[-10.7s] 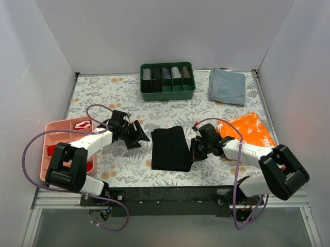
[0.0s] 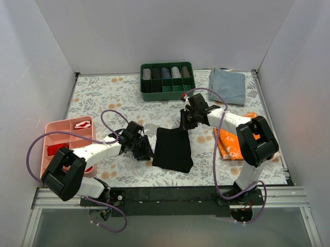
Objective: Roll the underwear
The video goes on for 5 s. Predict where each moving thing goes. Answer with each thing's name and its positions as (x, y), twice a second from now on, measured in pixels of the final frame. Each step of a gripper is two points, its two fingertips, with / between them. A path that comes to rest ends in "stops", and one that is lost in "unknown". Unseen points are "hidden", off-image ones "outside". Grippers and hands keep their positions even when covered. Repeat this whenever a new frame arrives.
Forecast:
black underwear: (173, 149) (172, 149) (172, 149) (171, 148) (170, 148) (170, 148) (169, 147) (169, 147) stops
robot's left gripper: (150, 159)/(155, 157) (152, 161)/(155, 159) (153, 162)/(154, 161) (151, 163)/(153, 162) (154, 152)/(159, 149) (161, 152)/(163, 150) (156, 154)/(159, 152) (162, 138)/(168, 136) (174, 128)/(179, 126) (175, 130)/(179, 129) (165, 129)/(168, 127)
robot's right gripper: (179, 130)/(179, 130) (181, 131)/(181, 131) (182, 132)/(182, 132) (182, 132)/(182, 132) (182, 132)/(182, 132) (182, 132)/(182, 132) (181, 131)/(181, 131) (181, 115)/(184, 114) (191, 151)/(191, 151) (185, 163)/(185, 163) (187, 160)/(187, 160)

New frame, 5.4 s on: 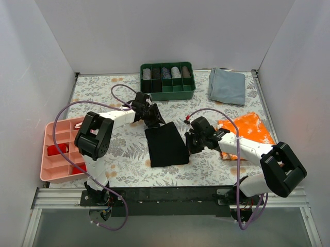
robot's left gripper: (160, 125)/(165, 123) (154, 125)/(160, 122) (142, 132)/(150, 128) (141, 134)/(149, 129) (141, 136)/(149, 129) (141, 135)/(150, 129) (143, 135)/(151, 128) (144, 134)/(150, 129) (143, 133)/(148, 128) (145, 132)/(149, 128) (146, 131)/(147, 130)
robot's right gripper: (185, 153)/(185, 153) (181, 150)/(181, 150) (177, 148)/(177, 148) (173, 150)/(177, 149) (173, 147)/(178, 146) (173, 148)/(179, 147) stops

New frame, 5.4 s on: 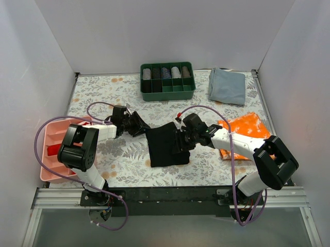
robot's left gripper: (145, 131)/(149, 127) (146, 135)/(150, 131) (146, 133)/(150, 129) (146, 130)/(151, 127) (147, 132)/(150, 130) (147, 132)/(151, 129) (149, 132)/(149, 131) (147, 135)/(148, 134) stops
robot's right gripper: (173, 152)/(178, 150) (173, 152)/(179, 150) (172, 153)/(178, 151) (171, 154)/(177, 152) (170, 155)/(176, 153) (170, 155)/(176, 154) (168, 155)/(174, 153) (166, 158)/(172, 154) (164, 163)/(169, 158) (151, 168)/(154, 163) (150, 172)/(153, 167)

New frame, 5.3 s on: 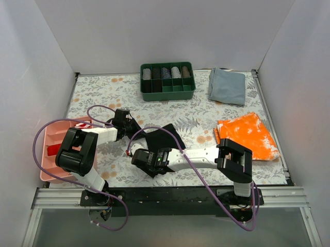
black underwear: (166, 145) (166, 145) (166, 146) (164, 147) (162, 149) (161, 150) (154, 152) (157, 152) (161, 151) (163, 149) (167, 148)
robot's left gripper: (146, 135)/(147, 134) (146, 135)/(147, 134) (146, 135)/(147, 135) (140, 136)/(141, 135) (137, 138)/(138, 137) (137, 139)/(138, 138) (127, 142)/(128, 141) (137, 132)/(138, 131) (146, 130)/(147, 129) (155, 126)/(156, 126) (164, 125)/(165, 125)
robot's right gripper: (151, 171)/(154, 166) (152, 169)/(155, 165) (153, 166)/(153, 166) (155, 164)/(155, 164) (158, 166)/(158, 166) (158, 166)/(158, 166) (149, 169)/(149, 169) (150, 164)/(150, 164) (159, 160)/(159, 160) (166, 159)/(166, 159) (173, 159)/(173, 159)

